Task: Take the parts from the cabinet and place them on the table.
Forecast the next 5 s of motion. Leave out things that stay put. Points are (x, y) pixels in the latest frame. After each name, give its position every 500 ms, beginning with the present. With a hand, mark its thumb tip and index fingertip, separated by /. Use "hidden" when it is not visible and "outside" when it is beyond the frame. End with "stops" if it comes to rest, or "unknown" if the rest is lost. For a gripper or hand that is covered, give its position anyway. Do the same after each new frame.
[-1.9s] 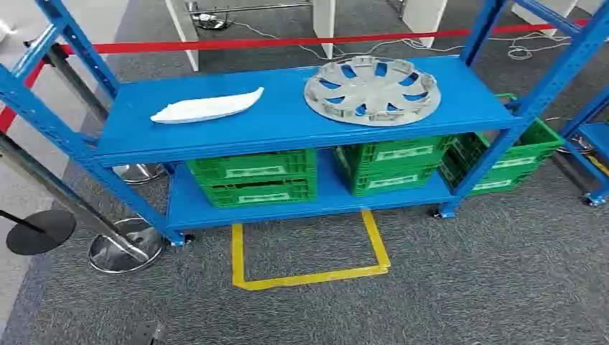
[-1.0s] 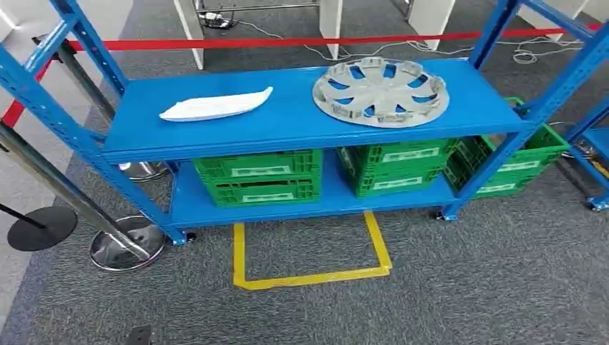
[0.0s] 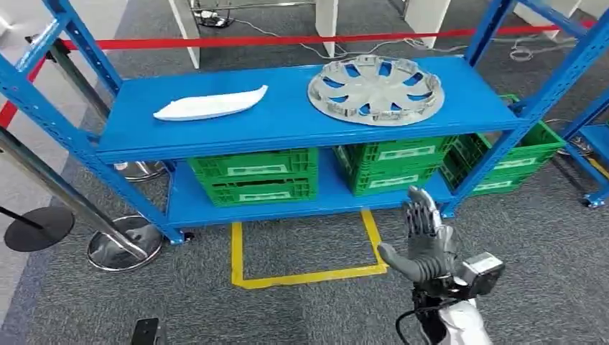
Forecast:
grey plastic hubcap: (376, 91) (372, 91) (365, 92) (361, 96) (376, 110) (367, 128) (375, 141) (373, 149) (385, 152) (376, 151) (384, 151)
right robot hand: (382, 247)/(411, 189) (377, 260)/(417, 182) (406, 271)/(418, 182) (454, 278)/(416, 186) (481, 273)/(413, 183) (470, 266)/(404, 176) (467, 264)/(397, 180) (448, 257)/(385, 182) (430, 253)/(376, 185) (332, 214)/(339, 158) (309, 203)/(307, 156)

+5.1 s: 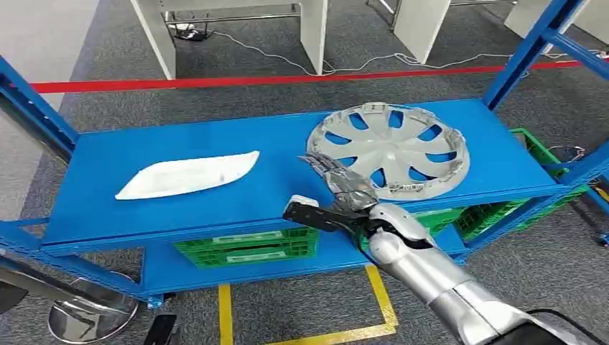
grey plastic hubcap: (387, 152) (381, 151) (375, 149) (371, 148) (373, 147) (371, 148) (373, 150) (368, 150) (367, 148) (369, 146) (373, 145)
right robot hand: (309, 203)/(301, 157) (306, 201)/(292, 156) (302, 200)/(283, 154) (297, 198)/(273, 153) (280, 198)/(257, 155) (213, 204)/(188, 166) (243, 204)/(224, 171) (312, 189)/(309, 162) (316, 181)/(324, 154) (321, 174)/(339, 147) (334, 177)/(352, 152)
left robot hand: outside outside outside outside (158, 337)/(147, 323) (178, 306)/(164, 288) (199, 313)/(187, 292) (228, 329)/(223, 303) outside outside outside

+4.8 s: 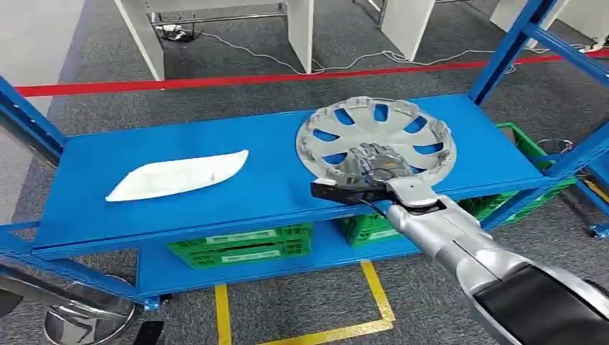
grey plastic hubcap: (376, 145) (369, 145) (376, 146) (378, 140) (381, 134) (383, 128) (402, 114) (383, 122) (369, 132) (260, 97) (252, 103)
right robot hand: (328, 174)/(350, 150) (343, 181)/(356, 156) (358, 188)/(363, 171) (362, 187)/(364, 169) (365, 186)/(366, 167) (369, 186)/(367, 166) (379, 187)/(375, 173) (373, 199)/(365, 191) (363, 213)/(356, 206) (274, 191)/(269, 178) (265, 192)/(261, 179)
left robot hand: outside outside outside outside outside outside outside outside outside (188, 295)/(168, 274) (181, 300)/(156, 280)

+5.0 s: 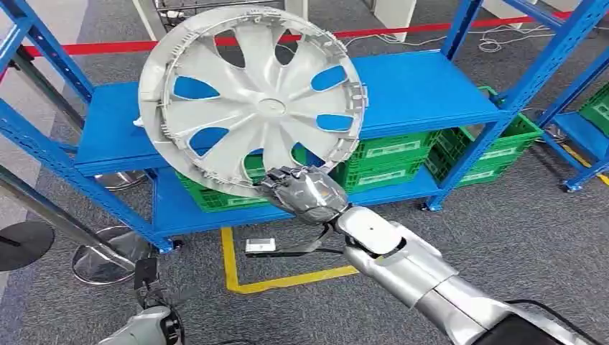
grey plastic hubcap: (252, 103) (250, 103) (250, 104) (254, 105) (254, 108) (256, 125) (259, 137) (277, 125) (346, 115) (431, 132) (475, 133)
right robot hand: (265, 192)/(261, 179) (267, 192)/(261, 179) (268, 192)/(262, 179) (269, 191)/(264, 178) (266, 193)/(261, 180) (266, 209)/(263, 195) (266, 220)/(264, 206) (278, 212)/(277, 198) (335, 206)/(337, 192) (400, 223)/(410, 209) (426, 228)/(439, 213)
left robot hand: (181, 300)/(156, 280) (180, 304)/(155, 285) (180, 305)/(154, 286) (184, 302)/(154, 284) (183, 300)/(152, 282) (183, 305)/(156, 286) (186, 310)/(158, 290) (198, 307)/(167, 285) (215, 300)/(184, 276) outside outside

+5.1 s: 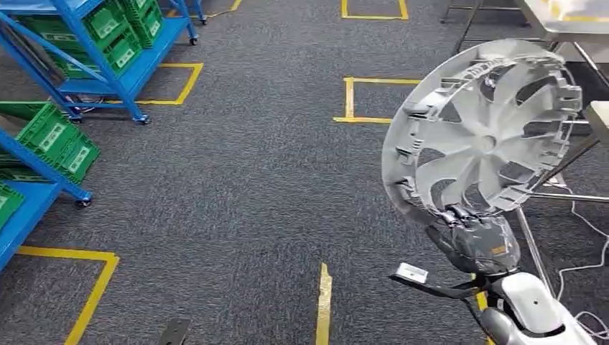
grey plastic hubcap: (481, 133) (474, 133) (479, 136) (486, 139) (493, 142) (490, 147) (498, 151) (499, 156) (503, 158) (495, 160) (492, 160)
right robot hand: (428, 229)/(443, 213) (427, 231)/(439, 216) (432, 233)/(443, 218) (437, 234)/(449, 220) (442, 236)/(455, 222) (441, 242)/(453, 226) (445, 246)/(458, 230) (447, 250)/(462, 235) (447, 250)/(461, 236) (443, 252)/(454, 238) (444, 253)/(452, 239)

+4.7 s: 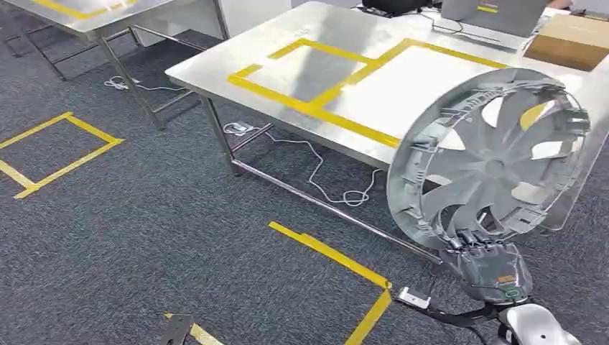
grey plastic hubcap: (488, 160) (495, 161) (501, 161) (507, 162) (506, 165) (509, 163) (508, 161) (507, 166) (484, 180) (471, 182) (475, 174)
right robot hand: (442, 253)/(450, 239) (446, 253)/(453, 239) (450, 253)/(456, 238) (454, 254)/(460, 237) (458, 256)/(469, 240) (461, 252)/(471, 236) (464, 245)/(471, 228) (467, 241)/(468, 219) (463, 255)/(466, 215) (451, 263)/(460, 211) (434, 261)/(451, 209)

